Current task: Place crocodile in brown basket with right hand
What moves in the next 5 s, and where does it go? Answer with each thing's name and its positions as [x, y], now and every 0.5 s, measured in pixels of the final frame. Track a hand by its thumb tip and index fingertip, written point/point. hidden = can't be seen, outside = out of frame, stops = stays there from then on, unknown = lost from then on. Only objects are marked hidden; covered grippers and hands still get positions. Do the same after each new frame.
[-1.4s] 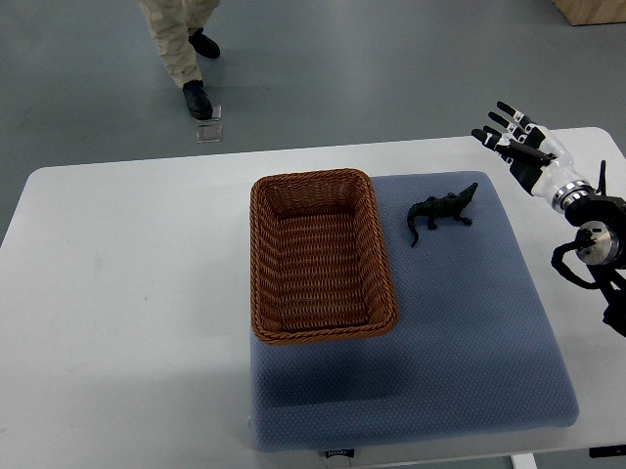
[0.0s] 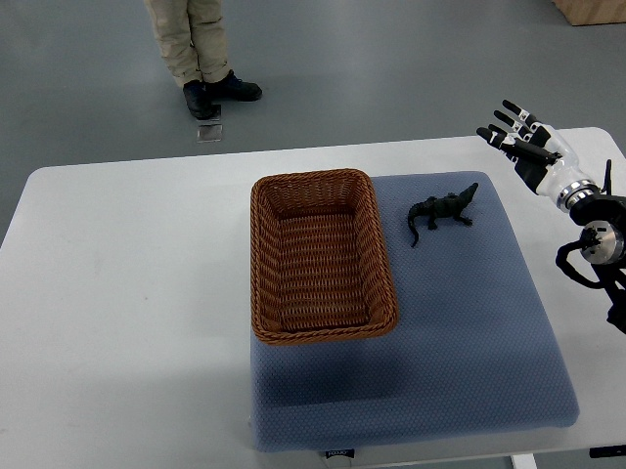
white and black robot hand: [503, 146]/[478, 131] [504, 143]/[480, 128] [495, 147]/[476, 123] [470, 160]/[466, 114] [458, 179]/[454, 116] [469, 207]/[437, 146] [459, 225]/[421, 169] [454, 227]/[416, 177] [451, 225]/[414, 182] [450, 222]/[417, 186] [449, 221]/[421, 192]

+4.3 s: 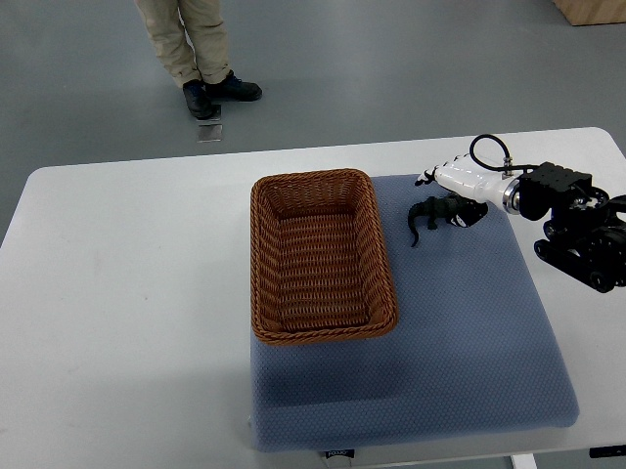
dark toy crocodile: [442, 208] [442, 208] [441, 206] [442, 199] [429, 169] [375, 176] [312, 213] [319, 252] stops
white and black robot hand: [450, 222]/[416, 184] [449, 221]/[420, 190] [449, 220]/[423, 194] [450, 215]/[424, 188] [439, 186]/[411, 156] [388, 193]/[355, 163] [329, 224]/[288, 192] [344, 234]/[298, 188] [366, 179]/[346, 112] [410, 146]/[400, 87] [485, 145]/[465, 135]

